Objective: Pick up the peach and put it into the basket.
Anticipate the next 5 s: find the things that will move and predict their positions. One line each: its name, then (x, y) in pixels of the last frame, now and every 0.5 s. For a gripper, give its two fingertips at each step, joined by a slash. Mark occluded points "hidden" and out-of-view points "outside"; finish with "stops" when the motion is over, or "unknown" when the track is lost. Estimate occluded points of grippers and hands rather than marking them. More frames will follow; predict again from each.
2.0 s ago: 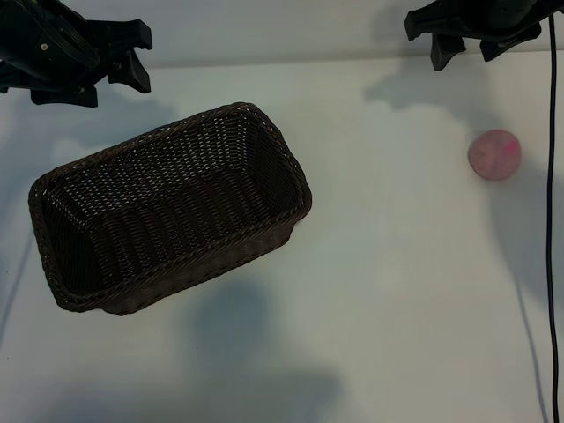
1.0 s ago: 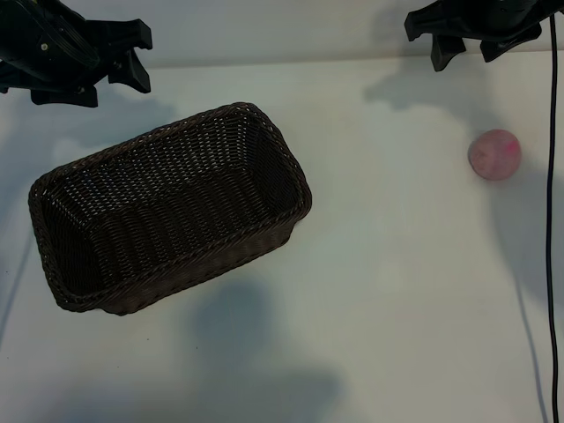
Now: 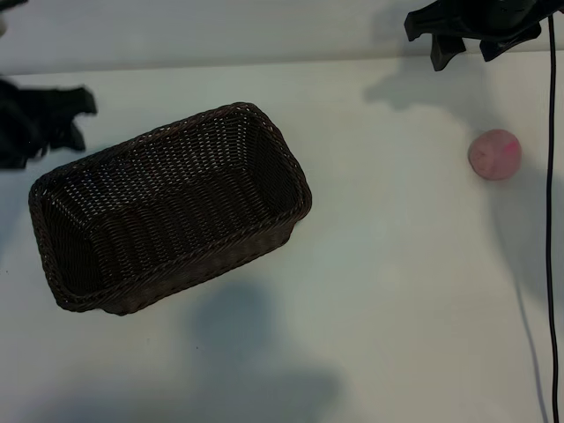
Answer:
dark brown wicker basket: (170, 208) (170, 208) (170, 208) (170, 208) (177, 210) (192, 214) (205, 197) (216, 158) (233, 125) (265, 128) (270, 151)
robot's left gripper: (29, 158)/(78, 143) (5, 249)/(54, 228) (46, 259)/(89, 239) (65, 265)/(106, 246) (77, 268)/(104, 256) (82, 266)/(108, 254) (85, 231)/(108, 217) (108, 186)/(128, 172) (129, 125)/(147, 108) (172, 144)/(188, 127) (175, 163)/(191, 146)

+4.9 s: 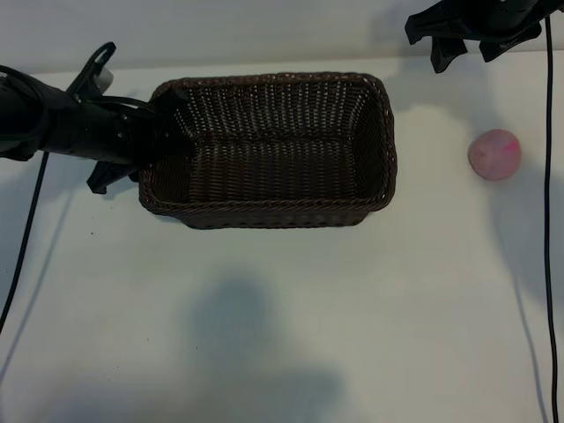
pink peach: (494, 155) (494, 155) (494, 155) (494, 155) (494, 155) (494, 155) (494, 155) (494, 155) (493, 156) (495, 150) (510, 106)
robot's left gripper: (175, 161)/(191, 144) (175, 163)/(192, 146) (166, 152)/(196, 123) (136, 129)/(173, 108) (76, 121)/(121, 109) (38, 116)/(86, 106) (38, 113)/(87, 103) (34, 112)/(83, 103) (34, 108)/(83, 100) (35, 104)/(83, 96) (35, 103)/(83, 94)
robot's right gripper: (439, 65)/(481, 56) (438, 66)/(480, 57) (440, 67)/(483, 57) (439, 67)/(481, 58) (439, 67)/(481, 58) (439, 67)/(481, 57) (458, 95)/(499, 84) (487, 117)/(525, 115) (483, 151)/(518, 151) (499, 154)/(501, 154) (519, 102)/(522, 102)

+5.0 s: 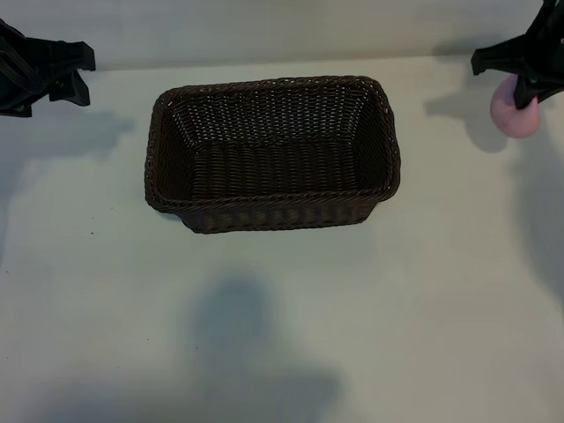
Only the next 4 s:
pink peach: (515, 107) (458, 104) (395, 126) (333, 147) (301, 161) (301, 166) stops
robot's right gripper: (519, 105)/(522, 104) (458, 97)/(461, 97) (316, 119)/(319, 118) (295, 146)/(299, 145) (285, 161)/(314, 146) (295, 107)/(331, 89) (399, 81)/(437, 70) (443, 80)/(482, 71) (442, 78)/(481, 69)

